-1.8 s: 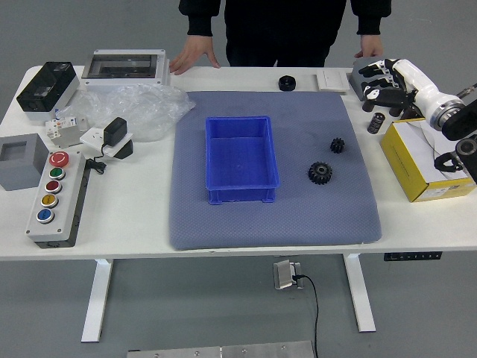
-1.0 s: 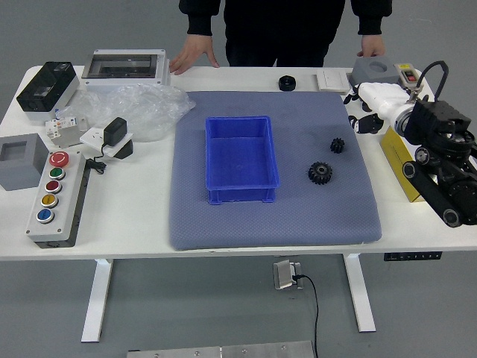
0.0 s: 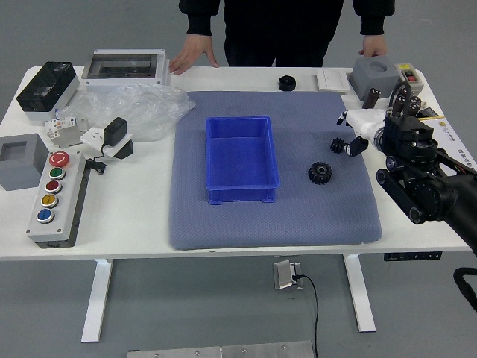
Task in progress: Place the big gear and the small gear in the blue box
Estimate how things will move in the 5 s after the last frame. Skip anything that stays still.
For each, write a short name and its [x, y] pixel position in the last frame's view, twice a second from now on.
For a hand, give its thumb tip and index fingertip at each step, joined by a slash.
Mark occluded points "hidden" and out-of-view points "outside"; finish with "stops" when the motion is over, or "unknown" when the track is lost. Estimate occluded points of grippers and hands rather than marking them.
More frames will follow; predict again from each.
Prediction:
small black gear: [338, 145] [338, 145] [338, 145] [338, 145] [339, 145] [341, 145] [343, 144] [338, 134] [318, 119] [278, 121] [241, 130]
white robot hand: [347, 148]/[338, 123] [344, 154]/[337, 129] [341, 156]/[333, 132] [339, 158]/[333, 137] [337, 157]/[334, 140] [337, 155]/[337, 140] [339, 153]/[341, 138] [335, 142]/[336, 128] [318, 129]/[316, 112] [281, 133]/[275, 114] [246, 144]/[237, 122]
human hand on the left: [218, 67]/[176, 74] [218, 67]/[176, 74] [218, 67]/[176, 74] [217, 67]/[176, 74] [217, 66]/[176, 74] [216, 66]/[176, 74] [216, 66]/[176, 74] [216, 66]/[176, 74] [216, 66]/[176, 74] [211, 66]/[179, 72] [207, 62]/[190, 67]
human hand on the right: [359, 53]/[368, 62] [358, 53]/[367, 62] [357, 53]/[366, 62] [356, 54]/[364, 62] [355, 56]/[363, 63] [356, 56]/[364, 63] [356, 56]/[364, 63] [356, 56]/[364, 63] [356, 56]/[364, 63] [351, 60]/[360, 65] [348, 63]/[357, 66]

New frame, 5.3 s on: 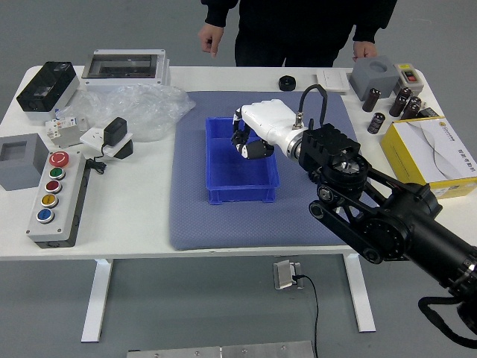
small black gear: [238, 139] [254, 172] [258, 181] stops
big black gear: [320, 173] [320, 173] [320, 173] [320, 173] [320, 173] [320, 173] [320, 173] [319, 171] [320, 156] [298, 129] [258, 123]
white robot hand: [244, 152]/[235, 131] [246, 144]/[241, 115] [281, 147]/[280, 117] [309, 163]/[308, 137] [318, 176]/[312, 150] [320, 183]/[312, 156] [319, 186]/[313, 160] [318, 184]/[315, 161] [318, 169]/[316, 145] [298, 144]/[294, 117] [259, 139]/[253, 110]
human hand on the left: [211, 51]/[214, 57] [225, 37]/[229, 44] [224, 42]/[228, 49] [206, 51]/[212, 58] [212, 61]/[219, 69] [212, 63]/[218, 67] [213, 64]/[220, 68] [227, 60]/[237, 60] [220, 61]/[225, 64] [214, 61]/[217, 65] [223, 56]/[226, 60]
human hand on the right: [353, 59]/[359, 64] [359, 60]/[364, 65] [358, 59]/[362, 65] [350, 58]/[354, 65] [342, 58]/[347, 64] [327, 57]/[323, 62] [318, 57]/[309, 61] [315, 56]/[306, 61] [316, 57]/[312, 62] [322, 59]/[319, 63] [331, 62]/[327, 67]

